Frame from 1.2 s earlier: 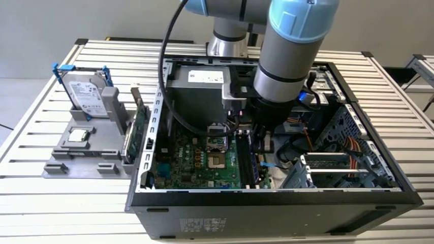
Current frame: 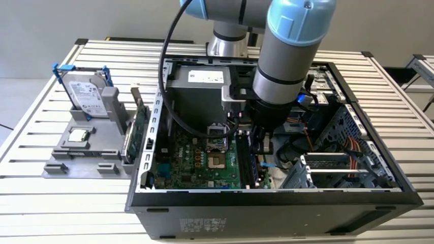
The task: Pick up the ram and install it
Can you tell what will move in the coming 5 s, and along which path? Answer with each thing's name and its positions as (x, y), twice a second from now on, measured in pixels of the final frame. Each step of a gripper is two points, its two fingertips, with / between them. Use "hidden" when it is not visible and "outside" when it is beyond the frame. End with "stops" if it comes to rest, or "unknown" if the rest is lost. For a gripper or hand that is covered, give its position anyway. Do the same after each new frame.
gripper: (254, 152)/(254, 152) (255, 151)/(255, 151) (256, 146)/(256, 146) (258, 142)/(258, 142) (260, 137)/(260, 137) (261, 134)/(261, 134) (262, 131)/(262, 131) (263, 129)/(263, 129) (264, 127)/(264, 127) stops

